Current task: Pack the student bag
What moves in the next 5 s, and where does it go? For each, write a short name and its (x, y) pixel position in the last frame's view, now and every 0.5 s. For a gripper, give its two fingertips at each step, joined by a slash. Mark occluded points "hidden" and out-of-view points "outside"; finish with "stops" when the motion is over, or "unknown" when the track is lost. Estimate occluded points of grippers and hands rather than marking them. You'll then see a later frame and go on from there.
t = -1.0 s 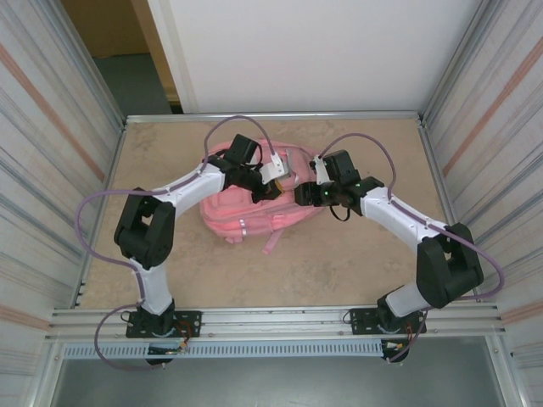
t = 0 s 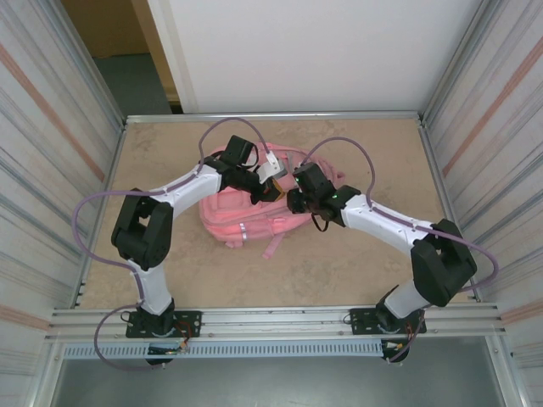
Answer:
pink backpack: (265, 192) (269, 187) (272, 181) (275, 181) (277, 182) (279, 184) (265, 185) (257, 185) (265, 186) (274, 188) (275, 188)
robot's left gripper: (285, 194)/(286, 194) (284, 197)/(284, 198) (264, 176)/(265, 187) (225, 187)/(234, 184) (244, 199)/(246, 198) (242, 187)/(242, 186) (210, 173)/(220, 165) (220, 197)/(226, 191) (232, 200)/(233, 200) (240, 198)/(258, 194) (189, 187)/(219, 195)
robot's right gripper: (291, 197)/(297, 197) (312, 196)/(312, 196) (303, 206)/(303, 206) (253, 215)/(253, 215) (245, 220)/(245, 220) (295, 213)/(295, 213) (246, 211)/(246, 211) (227, 221)/(227, 221) (276, 213)/(276, 213) (310, 205)/(338, 198) (361, 203)/(392, 205)

